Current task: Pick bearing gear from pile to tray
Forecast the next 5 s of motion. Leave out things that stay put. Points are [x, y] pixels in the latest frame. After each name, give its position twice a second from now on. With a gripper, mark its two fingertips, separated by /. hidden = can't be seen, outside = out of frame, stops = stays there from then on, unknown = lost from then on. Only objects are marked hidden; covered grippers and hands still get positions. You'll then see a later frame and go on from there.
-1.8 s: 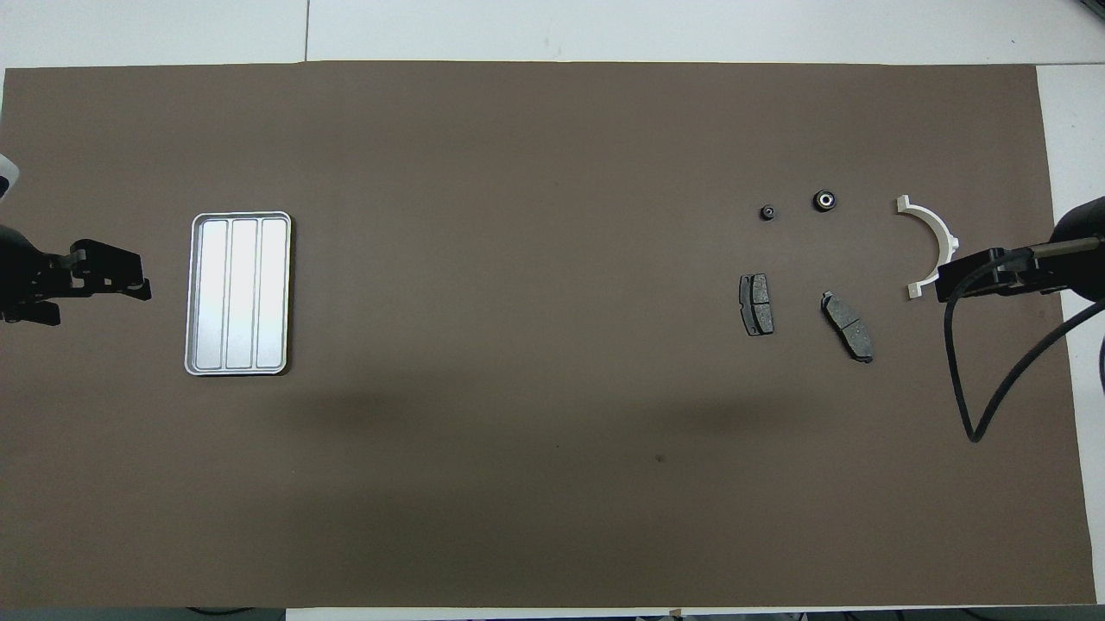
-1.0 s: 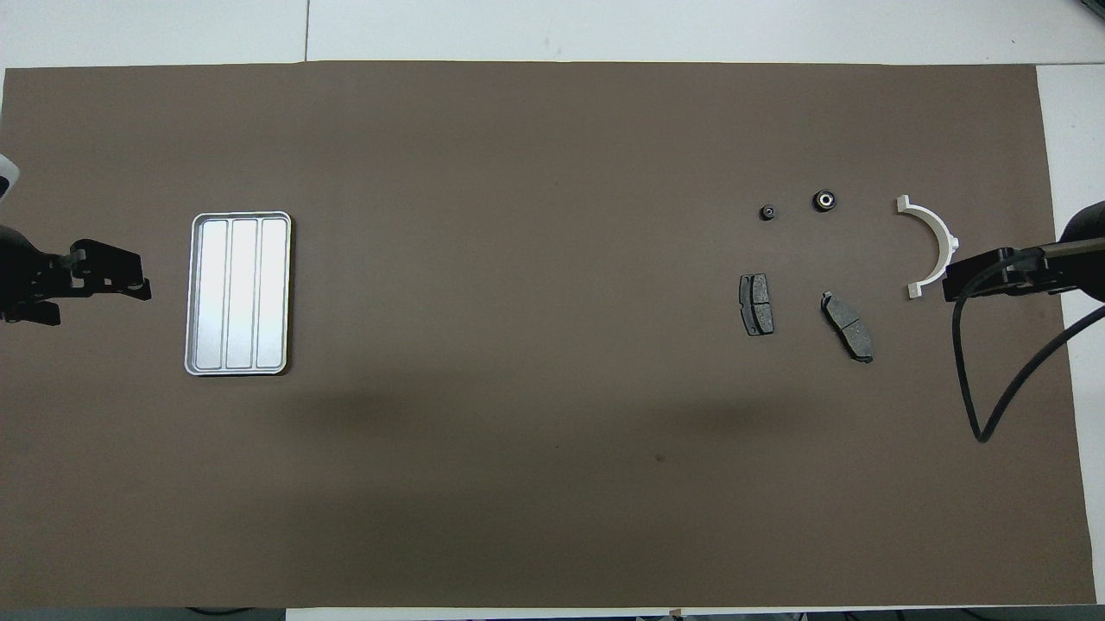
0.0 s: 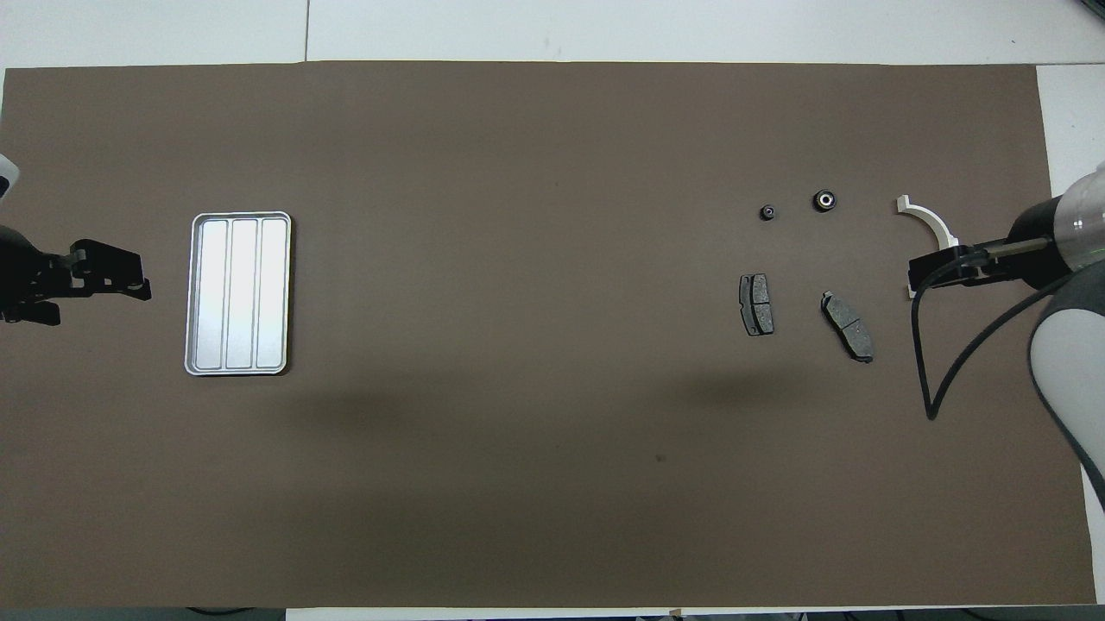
robot's right gripper: [1002, 270]/[914, 280] [877, 244]/[808, 253] [816, 231]/[754, 234] [804, 218]/[746, 220] [797, 214]/[754, 215] [790, 211]/[766, 210] [786, 209]/[771, 209] [804, 205]/[787, 205] [717, 259]/[695, 257] [543, 325]/[524, 316] [503, 339]/[489, 330]

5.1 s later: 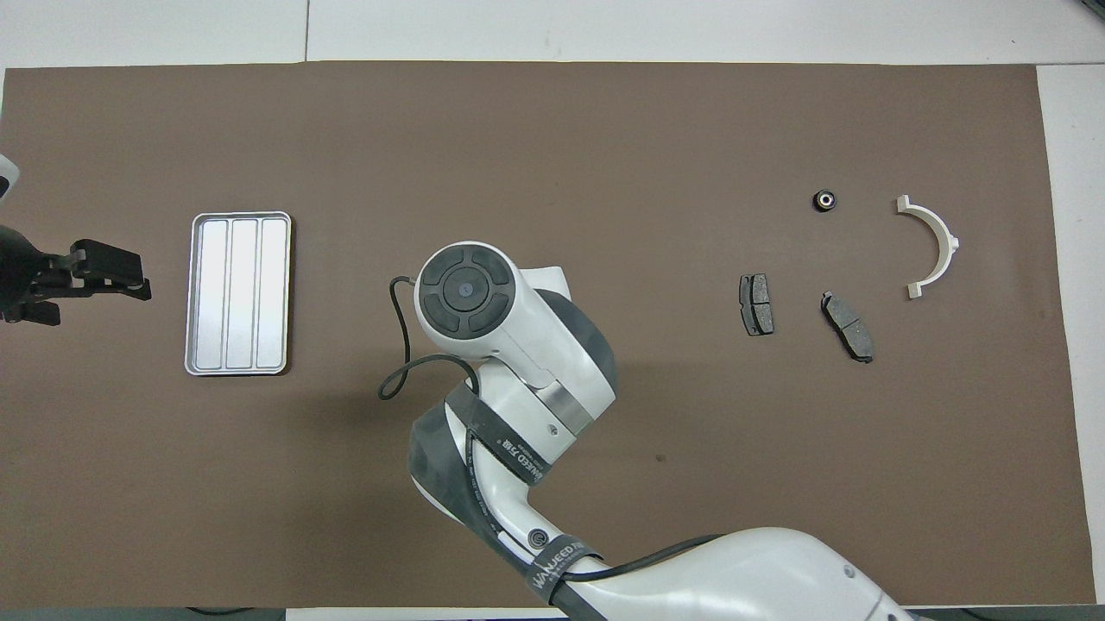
robot's left gripper: [139, 289]/[53, 313] [155, 289]/[69, 311] [153, 289]/[66, 311] [164, 293]/[81, 325] [362, 277]/[300, 319] [480, 304]/[436, 347] [491, 309]/[449, 351] [501, 316]/[462, 354] [496, 321]/[469, 347] [487, 328]/[476, 338] [400, 319]/[388, 329]
robot's right gripper: [499, 340]/[485, 331] [492, 332]/[479, 324] [505, 339]/[480, 323] [577, 293]/[519, 264] [774, 196]/[699, 203] [903, 179]/[833, 194] [879, 195]/[818, 207] [863, 200]/[805, 210] [855, 203]/[804, 211] [841, 204]/[819, 207] [840, 205]/[819, 208]

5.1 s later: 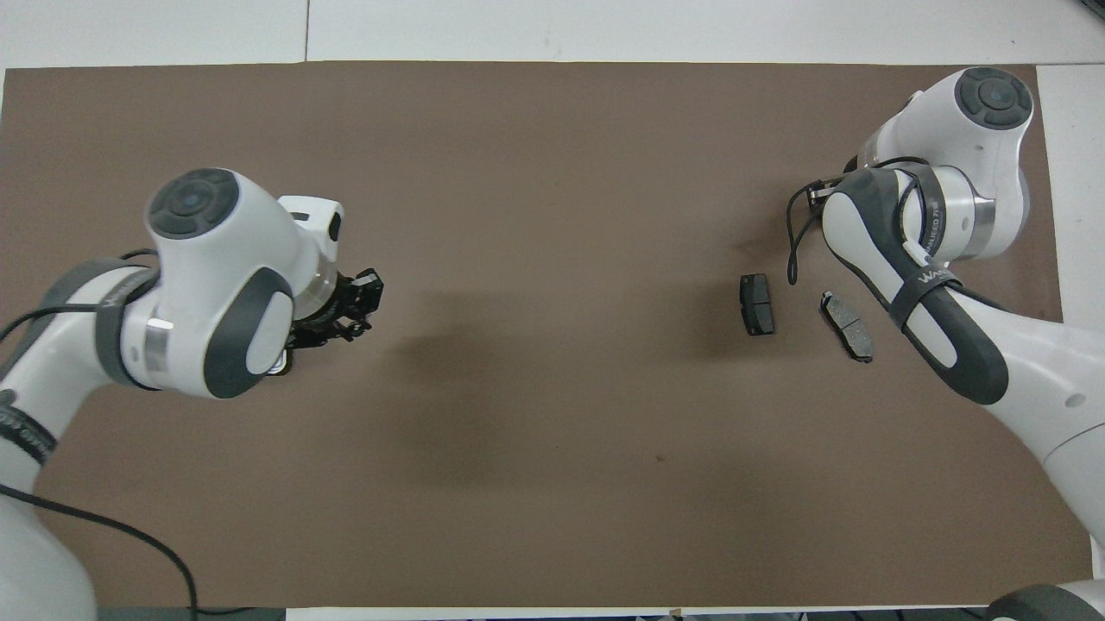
robot's left gripper: [347, 323]/[333, 332] [233, 339]/[218, 344] [233, 341]/[219, 347] [238, 340]/[224, 346] [244, 340]/[229, 345] [257, 326]/[211, 345] [279, 304]/[223, 332] [376, 273]/[323, 311] [480, 275]/[435, 313] [512, 284]/[469, 322] [512, 284]/[468, 323]
robot's right gripper: [841, 207]/[820, 210] [850, 209]/[822, 216] [653, 309]/[622, 300] [541, 340]/[518, 326] [506, 343]/[488, 330] [504, 337]/[485, 324] [557, 297]/[508, 264] [740, 215]/[670, 205] [912, 181]/[836, 184] [917, 174]/[837, 182] [1030, 197]/[935, 204]

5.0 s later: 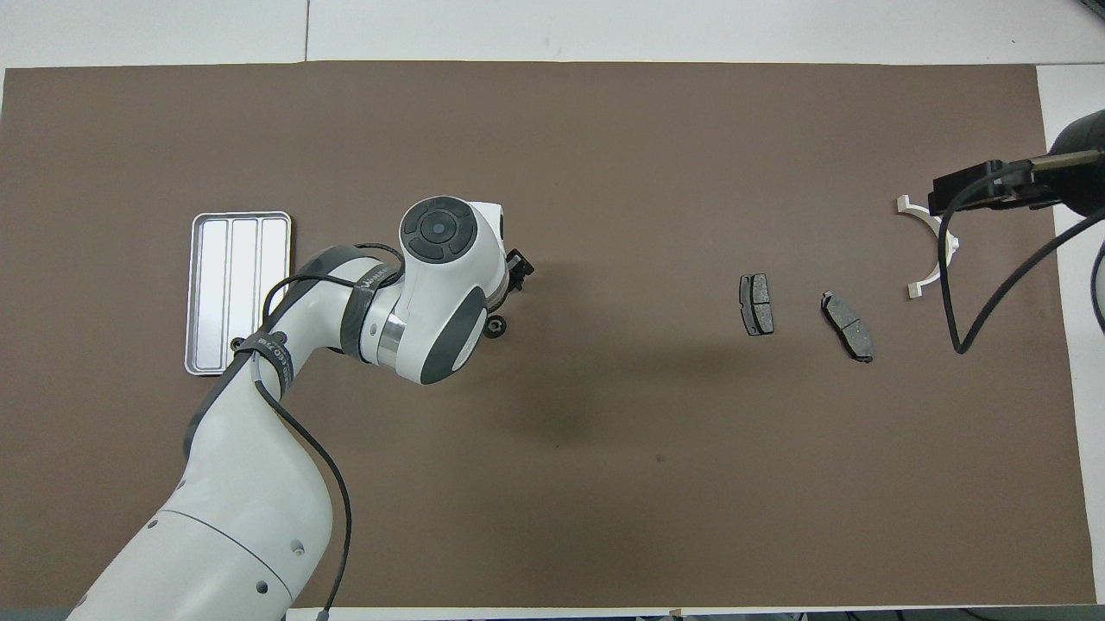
large black bearing gear: [495, 326] [495, 326] [495, 326] [495, 326] [495, 326] [495, 326] [495, 326] hidden hidden [271, 276] [245, 277]
robot's left gripper: [512, 284]/[468, 323] [512, 285]/[469, 323] [515, 291]/[475, 327] [508, 301]/[481, 325] [506, 309]/[483, 329] [507, 312]/[483, 332] [515, 308]/[474, 343] [512, 318]/[488, 339] [501, 319]/[486, 334] [340, 280]/[320, 295] [249, 279]/[229, 291]
robot's right gripper: [1029, 195]/[934, 202] [1040, 250]/[944, 257] [1032, 259]/[937, 266] [1035, 259]/[940, 266] [1055, 259]/[955, 266] [1051, 262]/[950, 270] [1051, 270]/[951, 279] [1034, 237]/[934, 247] [1025, 236]/[925, 248] [1024, 238]/[925, 250] [1050, 241]/[949, 250]

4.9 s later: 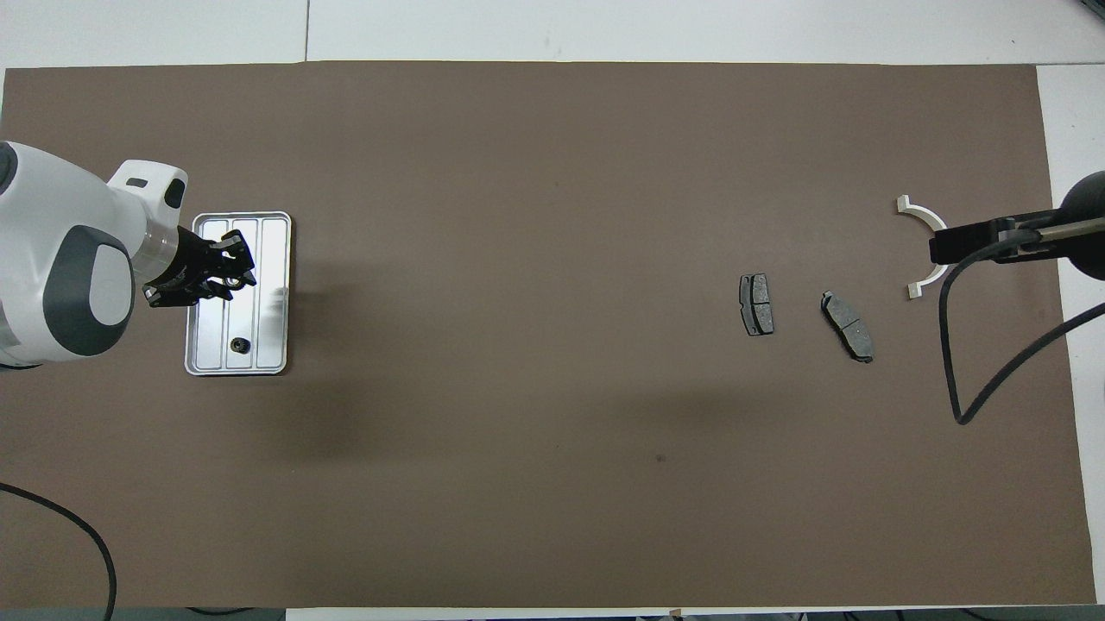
robot's left gripper: [248, 279]/[228, 291] [239, 272]/[221, 283] [248, 270]/[230, 281] [246, 262]/[203, 287] [96, 277]/[30, 322] [43, 321]/outside [63, 295]/outside [60, 293]/outside stops
robot's right gripper: [1044, 241]/[944, 250] [1075, 246]/[970, 255] [1059, 252]/[960, 258] [1053, 263]/[956, 269] [1053, 262]/[956, 267] [1048, 277]/[951, 283] stops

